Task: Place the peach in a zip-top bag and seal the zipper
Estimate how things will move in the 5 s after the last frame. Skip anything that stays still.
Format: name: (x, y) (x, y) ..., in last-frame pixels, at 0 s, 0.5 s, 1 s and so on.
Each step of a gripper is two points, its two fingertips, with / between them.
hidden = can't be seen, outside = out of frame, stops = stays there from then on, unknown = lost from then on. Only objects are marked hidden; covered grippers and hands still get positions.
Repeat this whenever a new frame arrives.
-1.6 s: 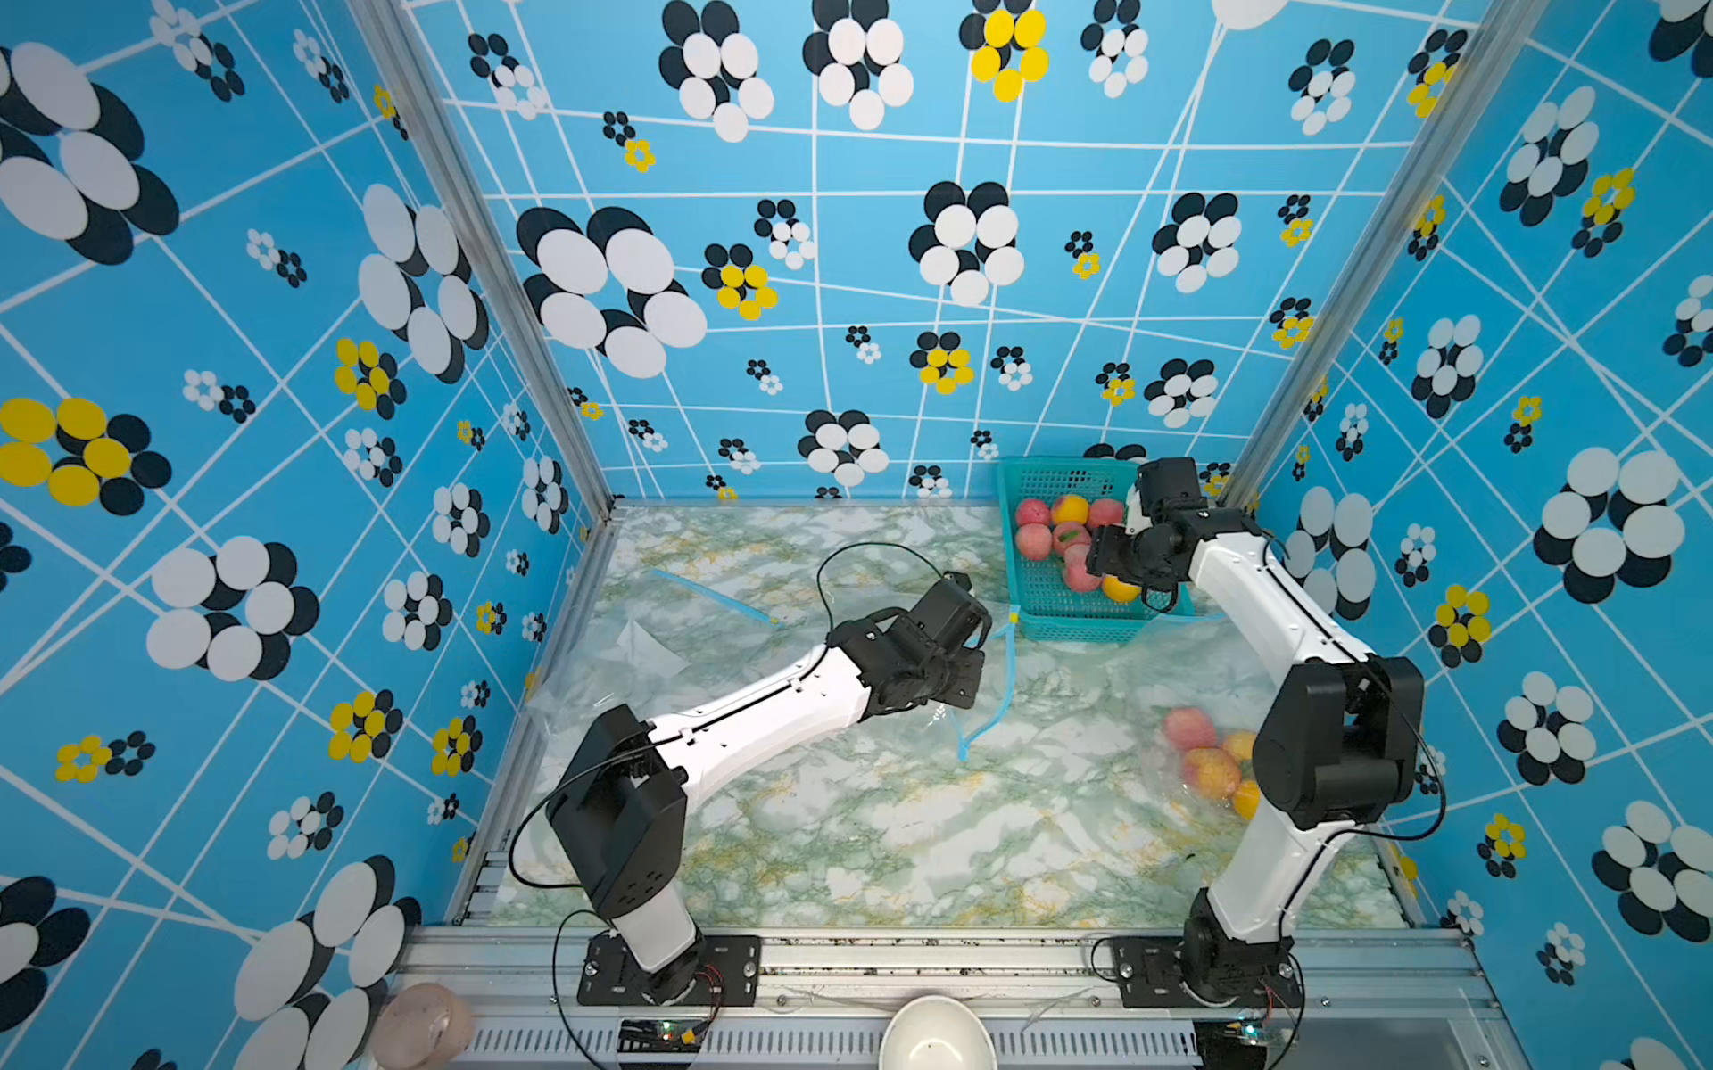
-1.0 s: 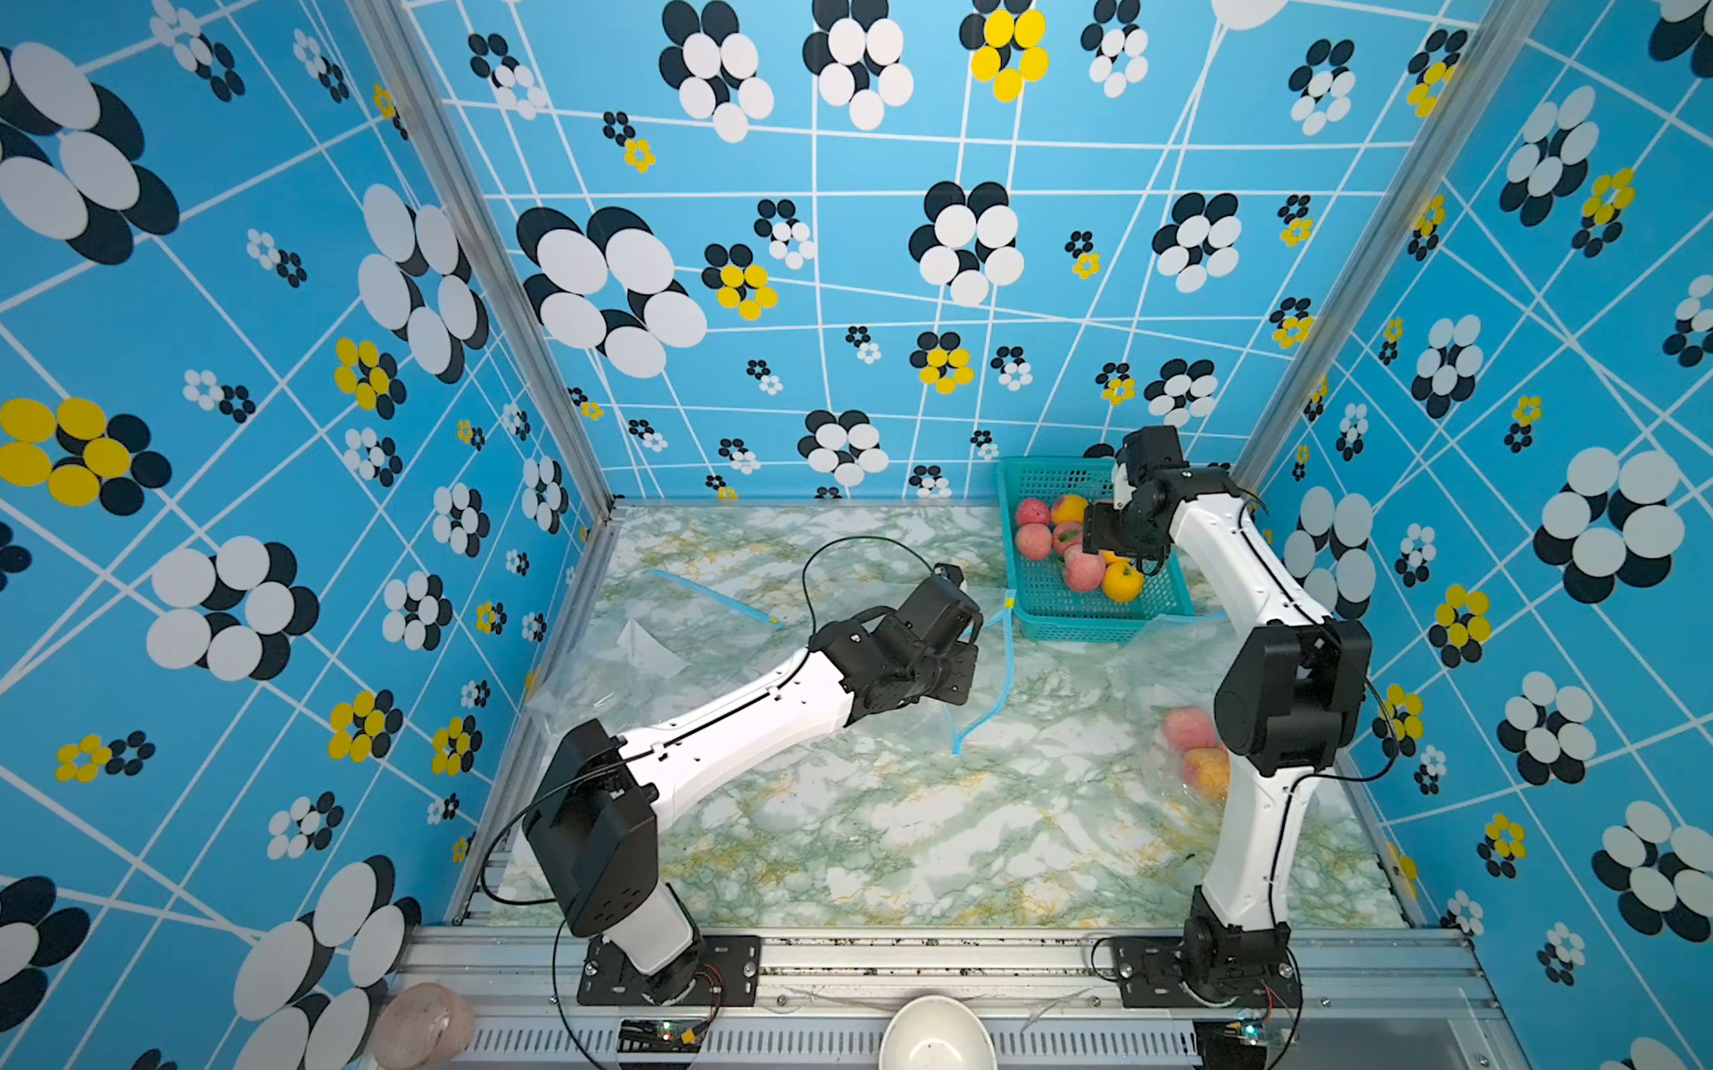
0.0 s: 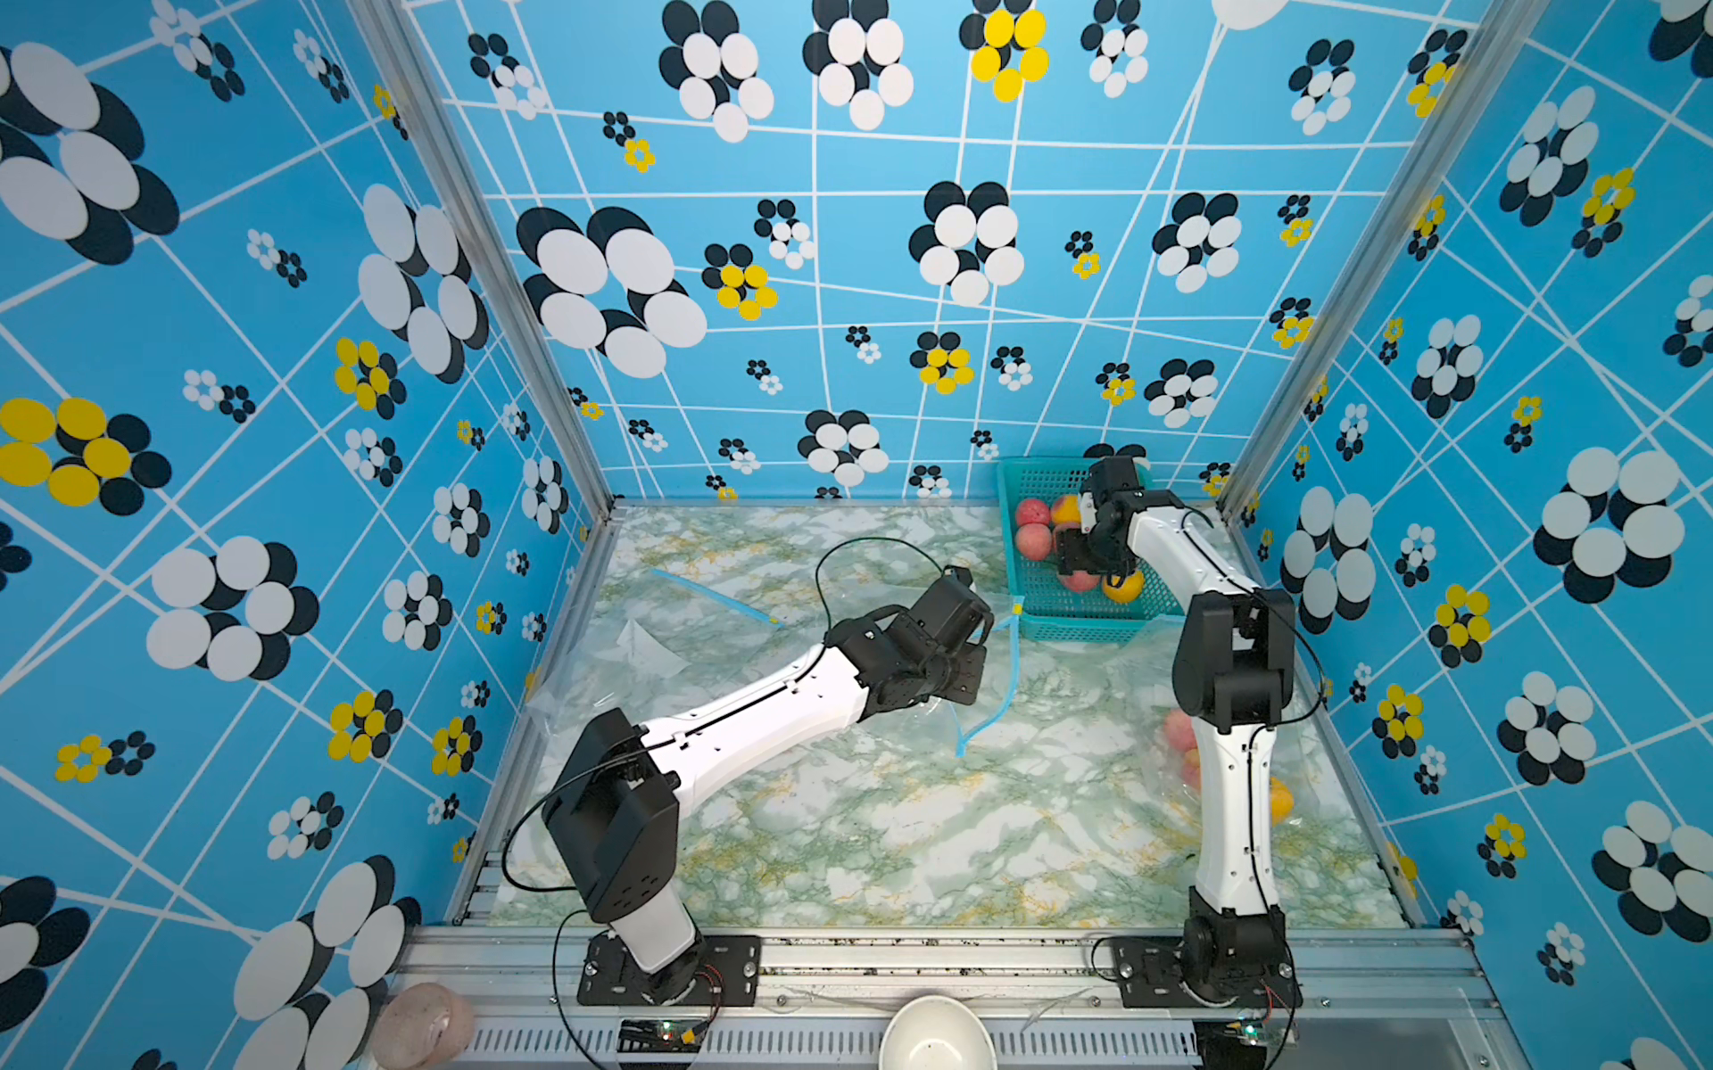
pink peach: (1079, 572) (1085, 562) (1082, 565) (1046, 624) (1032, 659) (988, 679) (924, 669) (856, 697) stops
robot's left gripper: (962, 666)/(962, 666) (962, 666)/(962, 666) (965, 665)/(965, 665) (956, 667)/(956, 667) (955, 662)/(955, 662) (965, 645)/(965, 645) stops
robot's right gripper: (1061, 565)/(1101, 566) (1064, 568)/(1098, 568) (1064, 560)/(1102, 560) (1035, 627)/(1071, 630) (1033, 659)/(1065, 661) (972, 664)/(1003, 672) (980, 595)/(1019, 607) (1057, 549)/(1099, 566) (1080, 557)/(1129, 559) (1100, 580)/(1148, 579) (1091, 585)/(1131, 586)

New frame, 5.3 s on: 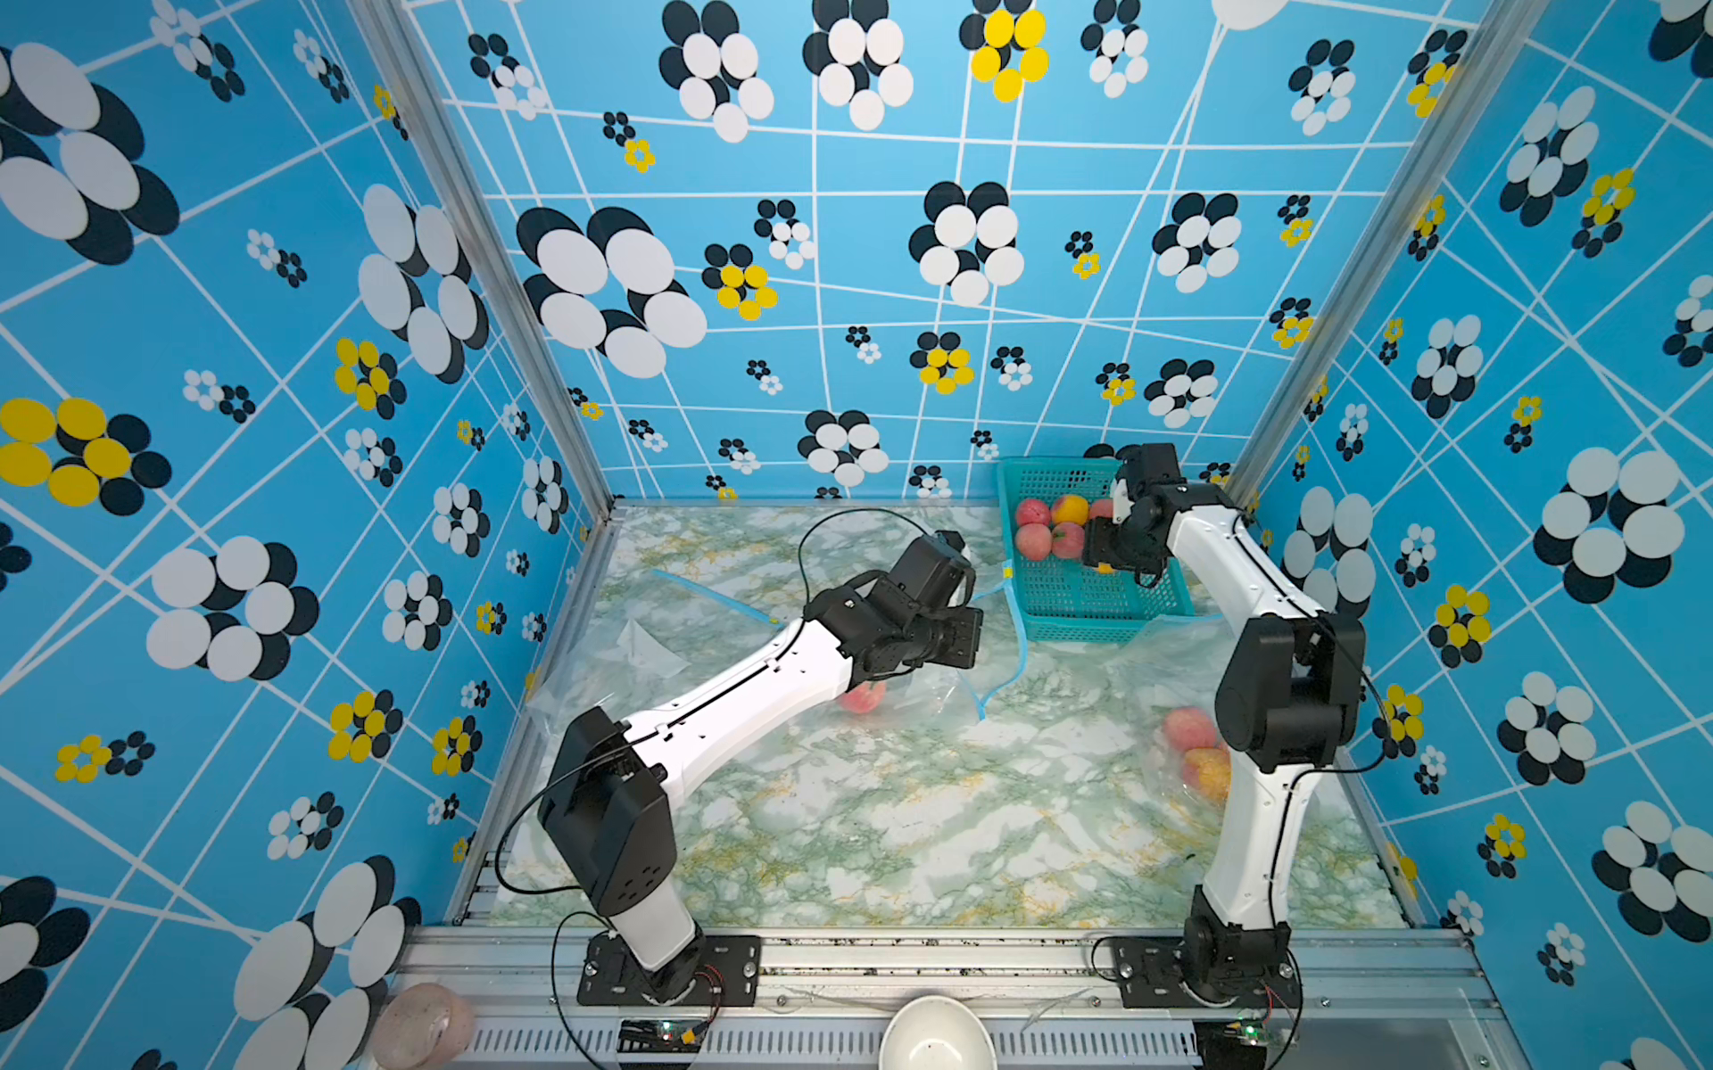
yellow peach: (1105, 554) (1083, 558) (1040, 590) (995, 625) (920, 647) (899, 653) stops
robot's right gripper: (1086, 555)/(1125, 560) (1072, 566)/(1109, 573) (1030, 599)/(1066, 604) (996, 648)/(1030, 649) (985, 619)/(1024, 623) (1069, 527)/(1102, 553) (1046, 507)/(1064, 542) (1027, 517)/(1042, 554) (1019, 523)/(1031, 551) (1034, 503)/(1049, 528) (1034, 551)/(1058, 567)

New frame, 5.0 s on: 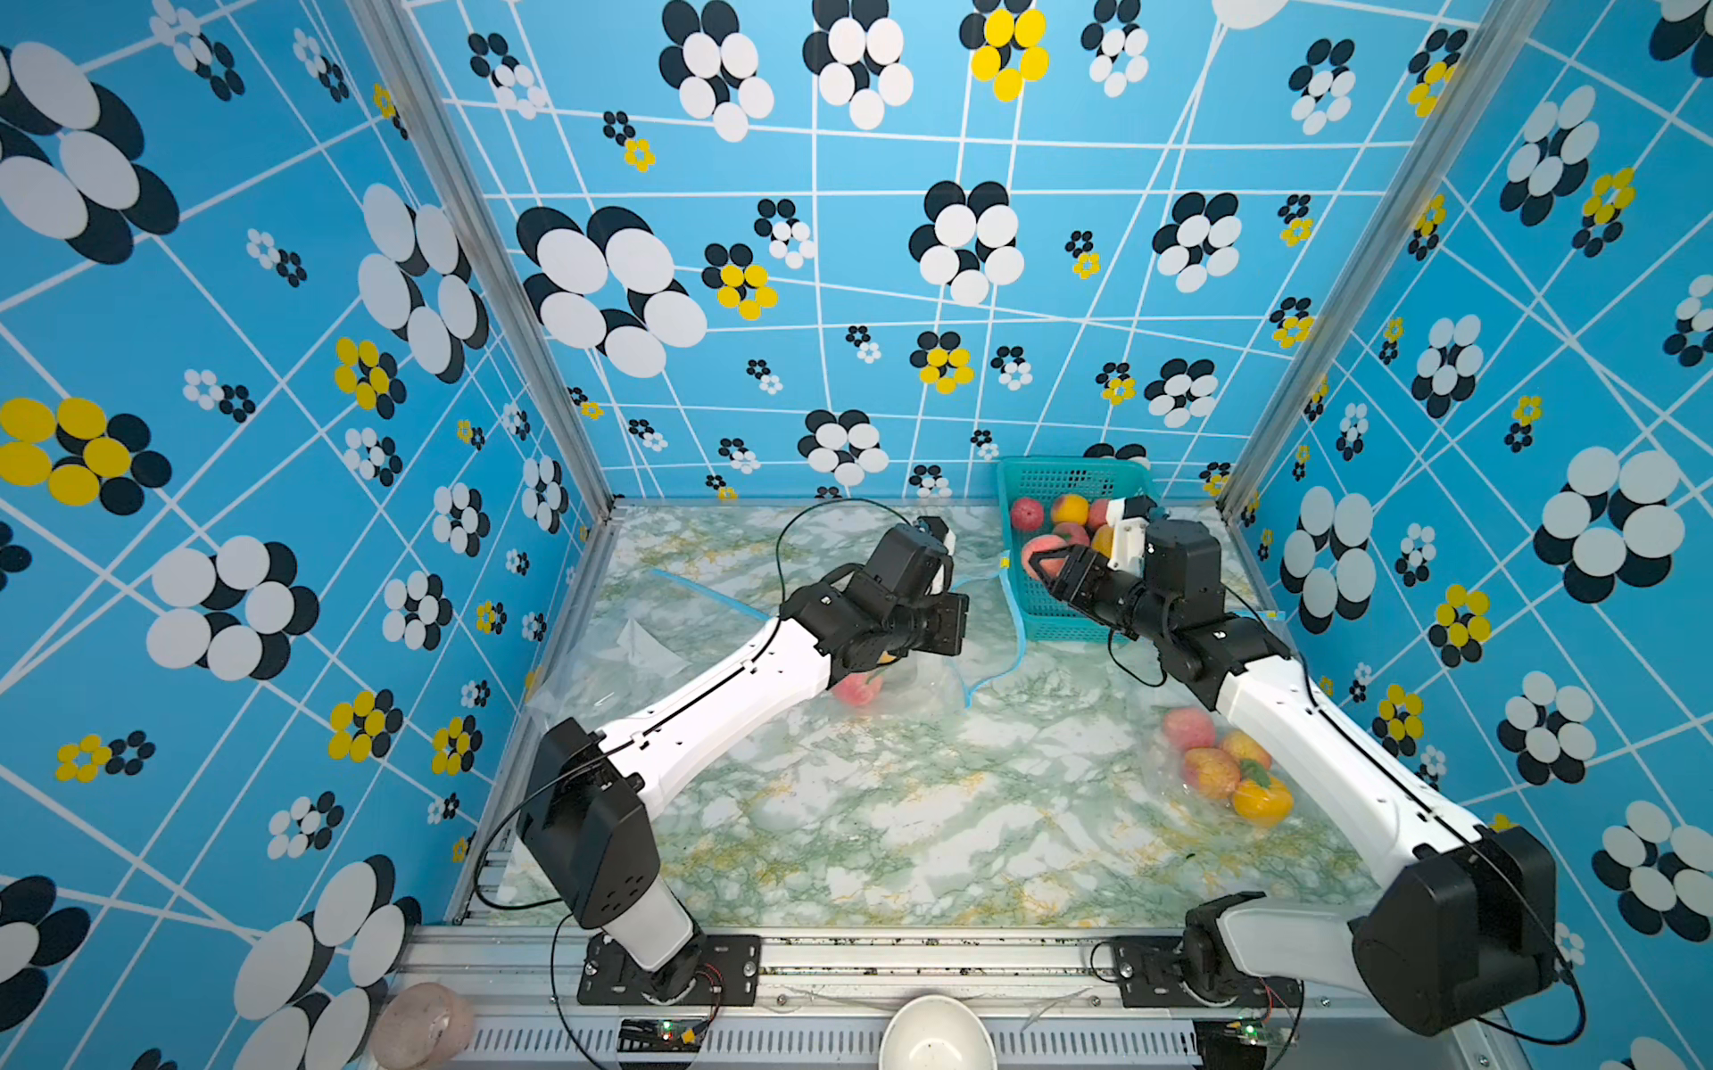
pink peach: (1044, 556) (996, 650) (934, 663) (907, 670) (905, 671) (905, 671) (898, 674) stops
robot's right gripper: (1032, 560)/(1057, 575) (977, 650)/(1009, 658) (1026, 579)/(1063, 595) (1053, 523)/(1095, 537) (1051, 534)/(1094, 535) (1052, 542)/(1092, 540) (1052, 549)/(1088, 545) (1048, 556)/(1086, 550) (1046, 542)/(1082, 536) (1048, 541)/(1080, 535) (1061, 520)/(1097, 515)

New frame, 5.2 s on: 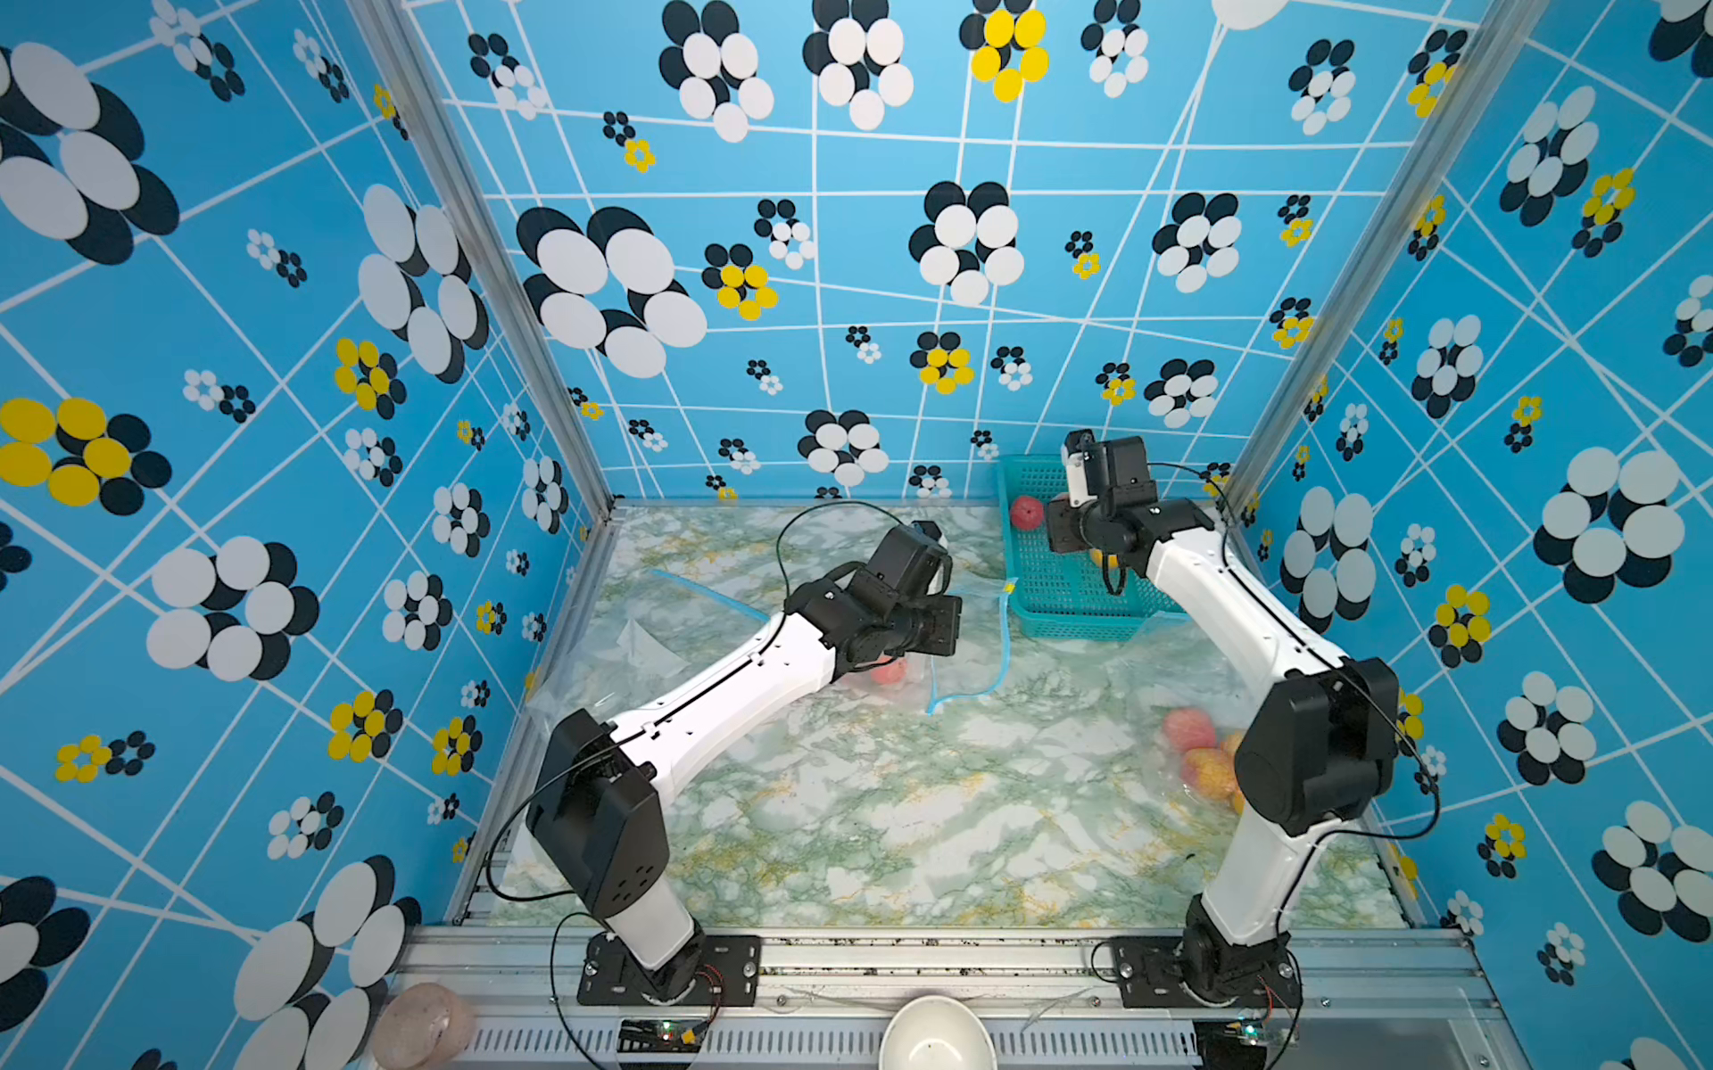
clear zip-top bag with blue zipper: (915, 642) (921, 642) (929, 642) (929, 642) (931, 642) (933, 640) (941, 633) (951, 644) (962, 664) (971, 673) (988, 675)
pink peach: (854, 663) (859, 663) (870, 666) (873, 672) (873, 674) (878, 674) (907, 672) (908, 695) (930, 720) (941, 689) (922, 708)
pink peach: (886, 666) (891, 666) (905, 671) (912, 676) (907, 671) (911, 673) (930, 681) (923, 712) (947, 739) (954, 712) (934, 735)
pink peach: hidden (1055, 586) (998, 658) (978, 664) (939, 679) (941, 680) (946, 684) (943, 678) (964, 712) (975, 730) (971, 748)
robot's left gripper: (947, 623)/(947, 623) (956, 621)/(956, 621) (970, 618)/(970, 618) (976, 621)/(976, 621) (973, 618)/(973, 618) (973, 619)/(973, 619) (987, 623)/(987, 623) (989, 617)/(1004, 624) (921, 537)/(937, 543) (920, 557)/(935, 574) (939, 582)/(950, 608)
robot's right gripper: (1049, 521)/(1087, 514) (1040, 598)/(1080, 591) (984, 664)/(1015, 662) (965, 657)/(1002, 661) (1021, 641)/(1057, 647) (1025, 654)/(1038, 656) (1017, 587)/(1017, 587) (1004, 587)/(1005, 587) (1005, 572)/(1006, 572) (973, 622)/(974, 621) (998, 610)/(998, 609)

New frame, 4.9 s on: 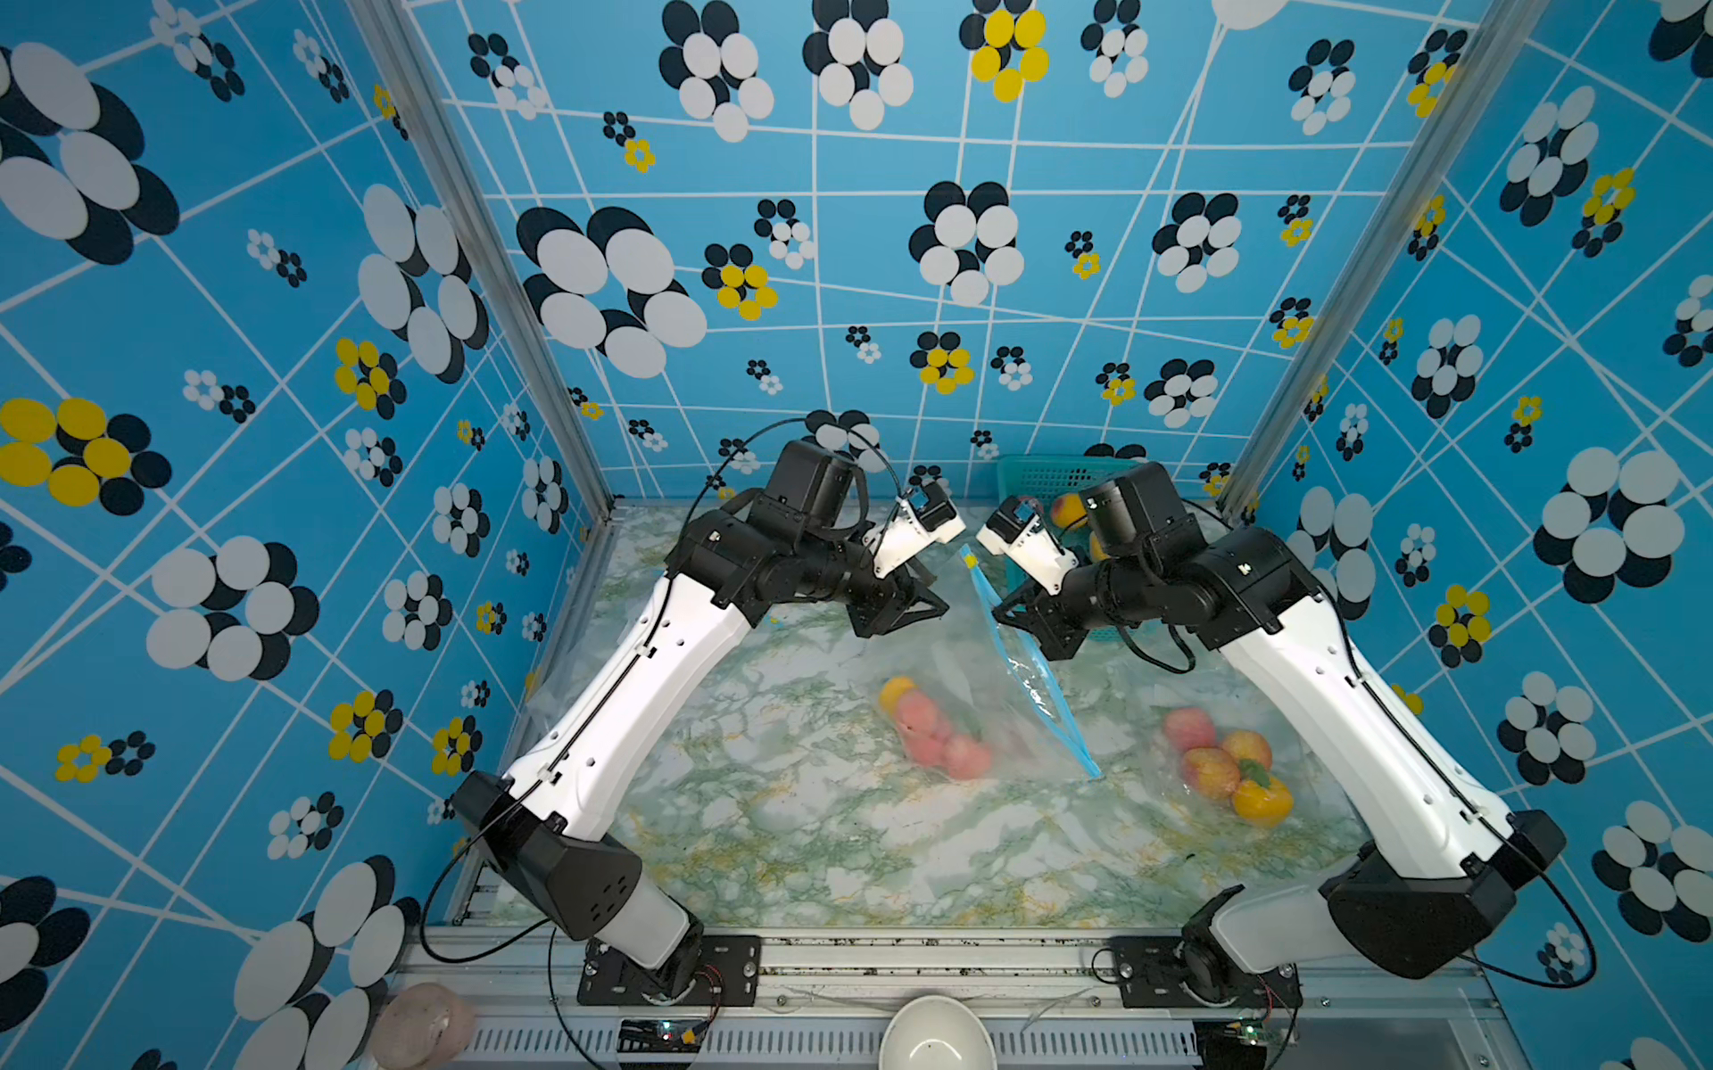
pink peach: (918, 717) (939, 674) (925, 704) (921, 722) (932, 721) stops
yellow peach: (899, 695) (923, 650) (902, 685) (894, 706) (905, 705) (913, 700) (908, 695) (903, 696) (902, 711) stops
pink peach: (929, 744) (956, 698) (938, 728) (933, 747) (946, 745) stops
pink peach: (966, 757) (988, 714) (977, 739) (974, 754) (986, 750) (994, 738) stops
robot's left gripper: (934, 584)/(945, 609) (927, 558)/(937, 584) (930, 543)/(943, 583) (944, 557)/(949, 587) (945, 582)/(945, 582) stops
robot's right gripper: (997, 616)/(997, 616) (1000, 598)/(1000, 597) (997, 603)/(997, 603) (992, 620)/(992, 620) (1003, 611)/(1003, 611) (998, 606)/(999, 606) (995, 606)/(995, 605) (996, 603)/(996, 603) (966, 577)/(971, 561) (946, 588)/(948, 578) (952, 585)/(953, 582)

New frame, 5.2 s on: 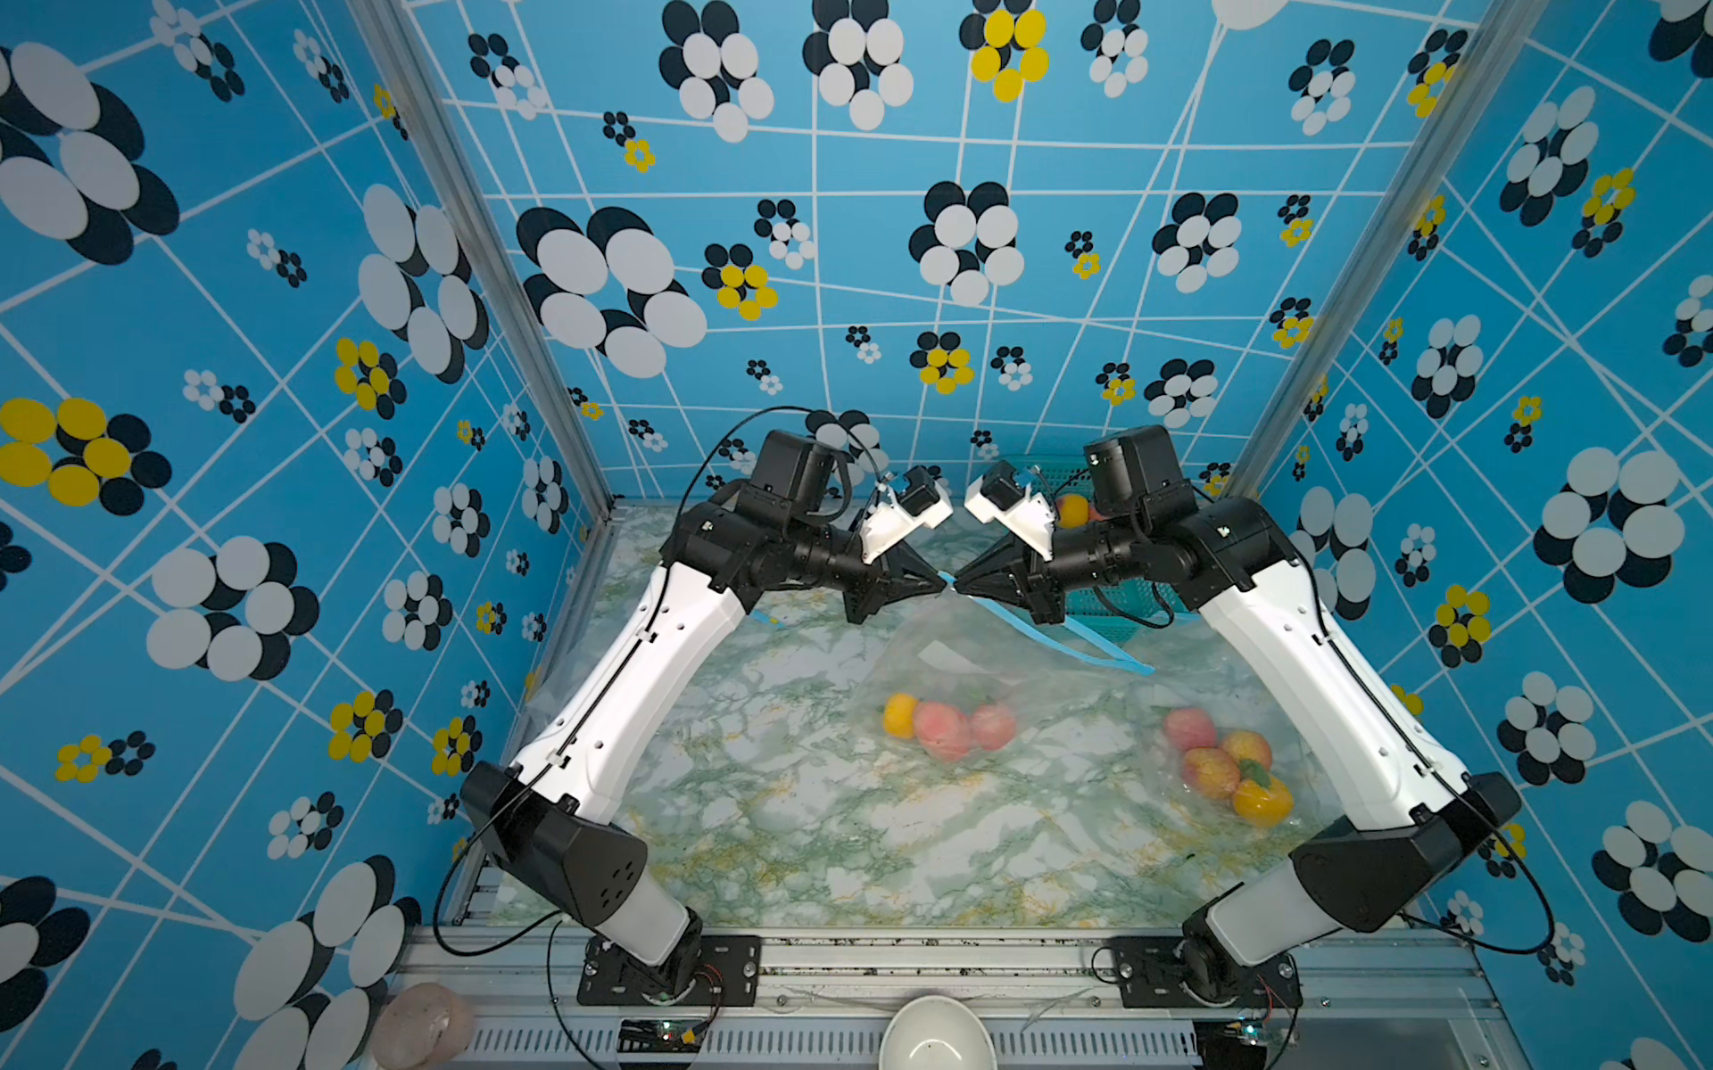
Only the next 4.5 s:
clear zip-top bag with blue zipper: (1001, 666) (992, 655) (987, 640) (983, 634) (975, 632) (968, 625) (961, 617) (950, 610) stops
pink peach: (937, 722) (931, 712) (931, 703) (940, 698) (941, 681) (945, 666) (943, 660) (930, 652) (907, 633) (918, 651)
yellow peach: (902, 717) (899, 710) (899, 704) (908, 707) (911, 710) (918, 705) (917, 702) (904, 695) (873, 667) (887, 692)
pink peach: (950, 738) (947, 734) (947, 727) (954, 724) (957, 719) (963, 707) (963, 699) (949, 689) (916, 666) (930, 685)
pink peach: (993, 725) (989, 721) (987, 712) (993, 702) (993, 691) (996, 675) (990, 661) (973, 651) (948, 636) (958, 646)
robot's left gripper: (943, 584)/(943, 584) (927, 557)/(927, 557) (914, 534)/(914, 534) (904, 525)/(904, 525) (904, 530)/(904, 530) (906, 533)/(906, 533) (903, 532)/(903, 532) (900, 527)/(900, 527) (907, 534)/(907, 534) (913, 532)/(913, 532)
robot's right gripper: (958, 587)/(958, 583) (1003, 586)/(1005, 583) (1069, 587)/(1073, 586) (1088, 584)/(1117, 582) (1064, 640)/(1090, 642) (1031, 582)/(1040, 584) (1036, 577)/(1036, 577) (1043, 584)/(1063, 585) (1031, 576)/(1047, 570) (1016, 548)/(1025, 537)

